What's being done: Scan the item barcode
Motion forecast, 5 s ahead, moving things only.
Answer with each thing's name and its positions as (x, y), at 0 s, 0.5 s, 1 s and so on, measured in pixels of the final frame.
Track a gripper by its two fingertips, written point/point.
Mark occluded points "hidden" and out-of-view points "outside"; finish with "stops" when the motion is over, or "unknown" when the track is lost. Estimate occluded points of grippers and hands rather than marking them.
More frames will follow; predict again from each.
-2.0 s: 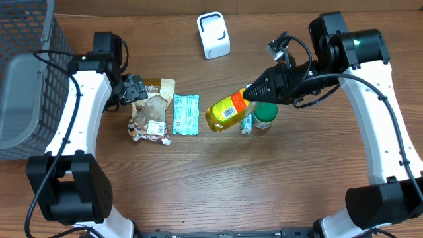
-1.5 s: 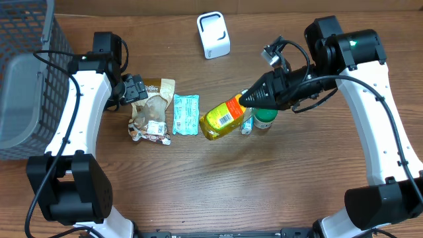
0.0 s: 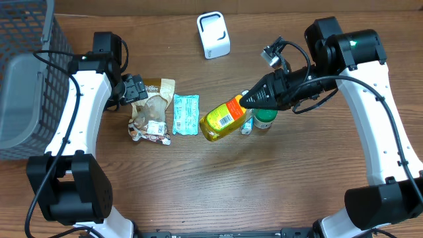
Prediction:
yellow liquid bottle: (226, 117) (226, 117) (226, 117) (227, 110) (226, 72) (226, 34) (225, 11) (223, 9) (221, 7) (221, 8) (220, 10)
robot's right gripper: (244, 104)/(248, 105) (244, 104)/(248, 105) (244, 104)/(248, 105) (245, 105)/(249, 105) (245, 92)/(249, 89) (243, 41)/(248, 35) (219, 10)/(227, 3) (219, 18)/(224, 11) (218, 18)/(223, 12) (211, 20)/(216, 13) (210, 18)/(216, 10)

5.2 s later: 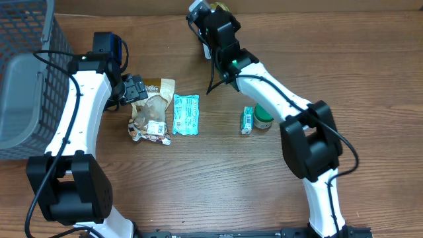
yellow liquid bottle: (219, 11) (271, 47) (322, 83) (328, 94) stops
robot's right gripper: (213, 17)/(221, 10) (291, 43)/(301, 42) (339, 73)/(349, 76) (326, 86)/(344, 93) (327, 76)/(358, 89) (264, 83)/(298, 90) (224, 106)/(257, 109) (226, 119)/(258, 121) (227, 120)/(258, 122) (236, 123)/(257, 124) (236, 123)/(257, 124)

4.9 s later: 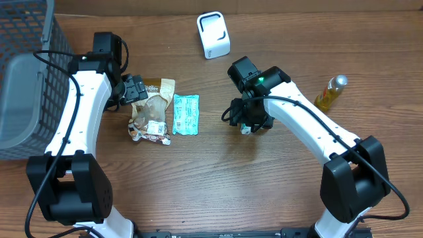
robot's right gripper: (236, 123)/(257, 124) (235, 126)/(255, 127) (235, 128)/(252, 129) (239, 128)/(248, 128) (239, 127)/(251, 127) (239, 126)/(250, 126) (241, 128)/(249, 128) (240, 129)/(244, 129) (227, 136)/(229, 135) (225, 136)/(233, 134) (213, 136)/(242, 128)

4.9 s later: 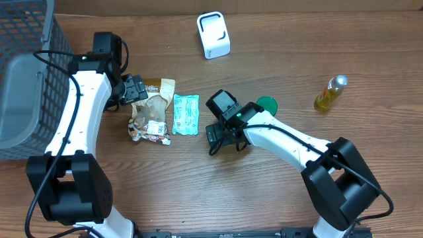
robot's right gripper: (215, 139)/(243, 131) (207, 120)/(238, 112) (230, 106)/(238, 105) (236, 113)/(236, 113) (236, 119)/(237, 119) (235, 118)/(236, 118) (237, 122)/(239, 122) stops

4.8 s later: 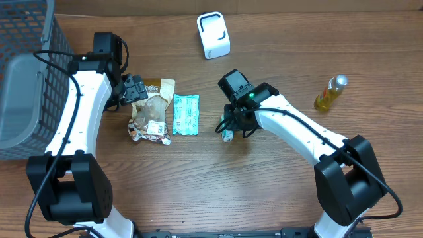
small teal tissue pack: (227, 128) (227, 128) (227, 128) (227, 128) (227, 128) (227, 128) (227, 128) (221, 128) (211, 132) stops
robot's right gripper: (237, 123)/(239, 123) (238, 127)/(239, 126) (235, 124)/(238, 124) (235, 124)/(238, 124) (236, 123)/(236, 123) (236, 123)/(236, 123) (235, 124)/(235, 124) (228, 126)/(228, 126) (211, 128)/(231, 126) (217, 127)/(227, 126) (215, 132)/(222, 131)

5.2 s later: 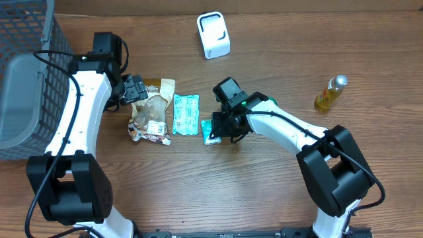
small teal tissue pack: (211, 132) (211, 133) (204, 134) (196, 136) (189, 138) (202, 129) (216, 63) hidden hidden hidden hidden
robot's right gripper: (215, 132)/(222, 131) (214, 134)/(218, 134) (209, 135)/(209, 135) (195, 136)/(195, 136) (195, 136)/(195, 136) (206, 128)/(206, 128) (221, 68)/(221, 68) (236, 4)/(237, 4) (229, 16)/(229, 16) (226, 21)/(226, 21) (224, 17)/(224, 17)

